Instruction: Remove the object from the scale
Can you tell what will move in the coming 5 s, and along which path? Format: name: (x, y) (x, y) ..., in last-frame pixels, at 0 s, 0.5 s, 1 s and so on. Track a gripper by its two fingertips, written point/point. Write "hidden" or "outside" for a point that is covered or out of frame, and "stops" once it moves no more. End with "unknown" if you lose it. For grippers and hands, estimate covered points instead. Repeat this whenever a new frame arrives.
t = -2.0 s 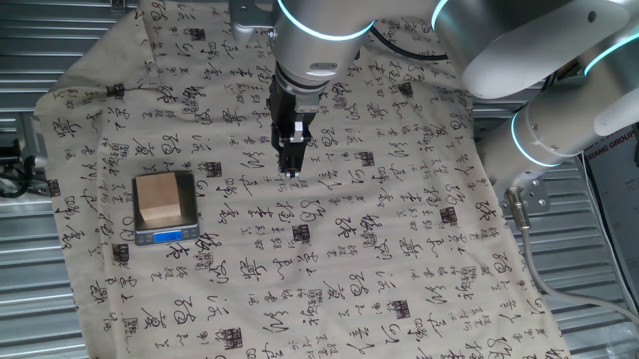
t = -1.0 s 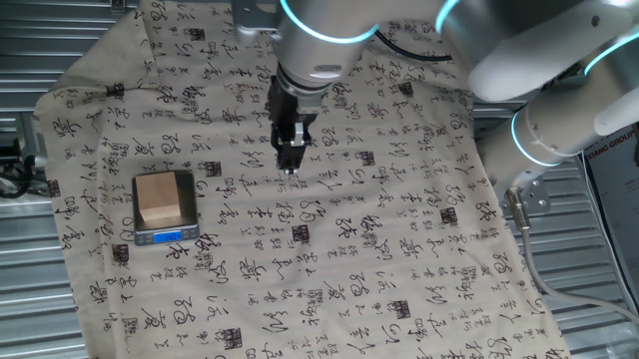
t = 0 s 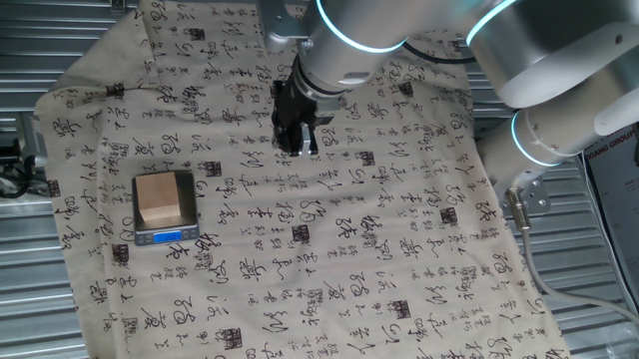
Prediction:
gripper: (278, 145)/(278, 143) (280, 143)/(280, 143) (279, 144)/(279, 144) (279, 144)/(279, 144) (276, 145)/(276, 145) (251, 152)/(251, 152) (214, 164)/(214, 164) (180, 182)/(180, 182) (169, 173)/(169, 173) (163, 171)/(163, 171) (162, 172)/(162, 172)

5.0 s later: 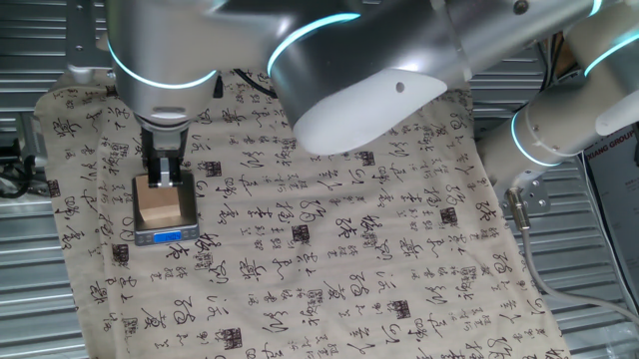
gripper: (162, 172)/(162, 172) (163, 176)/(162, 167) (161, 187)/(159, 161) (155, 203)/(150, 156) (157, 210)/(151, 154) (159, 218)/(154, 162) (161, 218)/(156, 174) stops

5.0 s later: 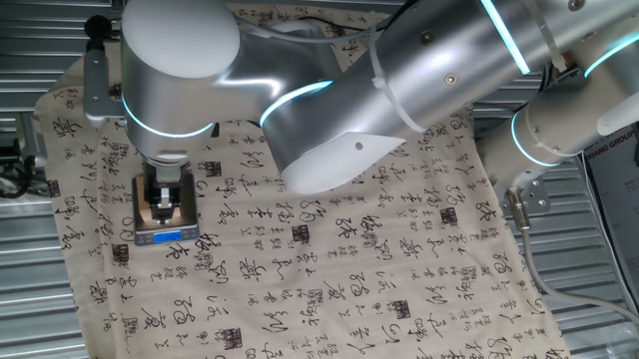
wooden block: (160, 198) (159, 198) (158, 197) (155, 194) (161, 187) (183, 177) (223, 170) (256, 164) (276, 170) stops
gripper: (161, 212)/(159, 178) (161, 210)/(160, 180) (160, 210)/(159, 180) (155, 207)/(155, 176) (155, 204)/(155, 172) (192, 184)/(191, 153) (221, 185)/(219, 155) (257, 172)/(254, 143) (279, 183)/(277, 155) stops

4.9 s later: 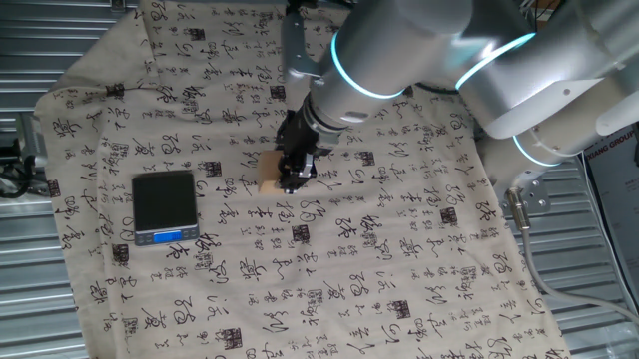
wooden block: (280, 172) (278, 175) (279, 175) (279, 175) (276, 183) (273, 195) stops

